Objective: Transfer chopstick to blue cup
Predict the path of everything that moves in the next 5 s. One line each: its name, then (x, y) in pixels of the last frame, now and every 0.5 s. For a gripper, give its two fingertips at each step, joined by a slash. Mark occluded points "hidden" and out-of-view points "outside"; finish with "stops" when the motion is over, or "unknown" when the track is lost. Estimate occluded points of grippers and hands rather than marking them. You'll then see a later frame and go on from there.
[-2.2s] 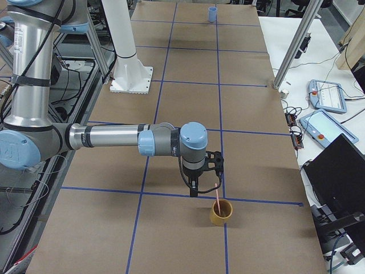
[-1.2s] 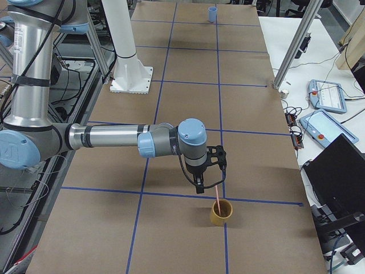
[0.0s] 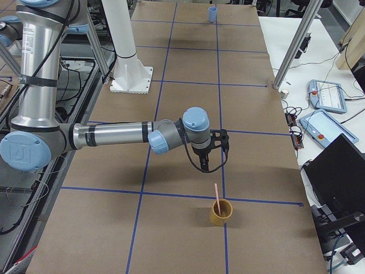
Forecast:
blue cup: (212, 14) (212, 14) (212, 14) (212, 14) (213, 14) (214, 13) (210, 24) (203, 47) (196, 69) (196, 72) (195, 75)
robot's left gripper: (213, 2)/(210, 7) (212, 8)/(208, 12) (211, 13)/(208, 17) (210, 16)/(208, 19) (209, 16)/(209, 16) (212, 10)/(212, 10) (211, 30)/(211, 31) (201, 53)/(202, 53) (196, 72)/(196, 73) (194, 77)/(194, 77) (196, 71)/(196, 76)

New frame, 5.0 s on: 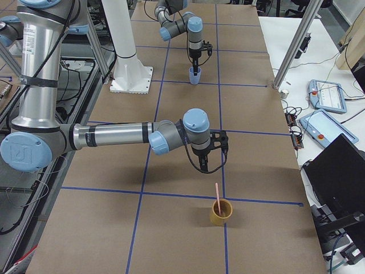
pink chopstick: (218, 201) (218, 201) (218, 201) (218, 201) (218, 201) (218, 201) (218, 201) (218, 199) (219, 197) (220, 192) (224, 182)
yellow cup: (221, 212) (221, 212) (221, 212) (221, 212) (221, 212) (221, 212) (220, 212) (218, 210) (216, 207) stops
robot's left gripper: (195, 72)/(195, 77) (210, 47)/(210, 54) (228, 16)/(224, 22) outside/(225, 1) outside outside stops
robot's right gripper: (203, 152)/(205, 170) (204, 151)/(206, 169) (205, 155)/(209, 173) (210, 163)/(218, 180) (214, 167)/(224, 184) (218, 176)/(228, 193) (214, 183)/(221, 197) (217, 187)/(218, 189) (218, 185)/(219, 187) (221, 183)/(222, 184) (223, 170)/(224, 172)

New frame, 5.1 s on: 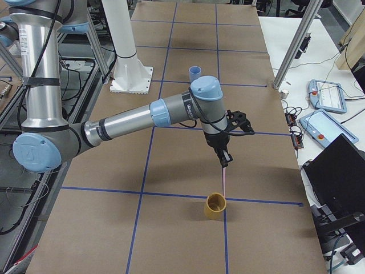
pink chopstick: (224, 180) (227, 155) (222, 121) (216, 86) (206, 72) (196, 60) (196, 65) (195, 69) (195, 72) stops
robot's right gripper: (224, 165)/(225, 167) (227, 136)/(228, 138) (226, 103)/(227, 105) (212, 69)/(214, 70) (199, 53)/(200, 54) (196, 50)/(197, 51) (196, 56)/(197, 57) (196, 59)/(197, 60) (196, 53)/(201, 60) (210, 58)/(215, 69) (232, 92)/(236, 103)

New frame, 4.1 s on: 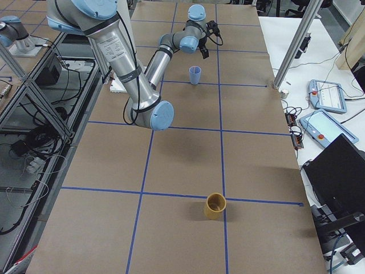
robot's right gripper: (198, 50)/(204, 59) (217, 66)/(221, 77) (235, 101)/(240, 113) (231, 138)/(237, 154) (208, 171)/(211, 190) (201, 175)/(204, 194) stops

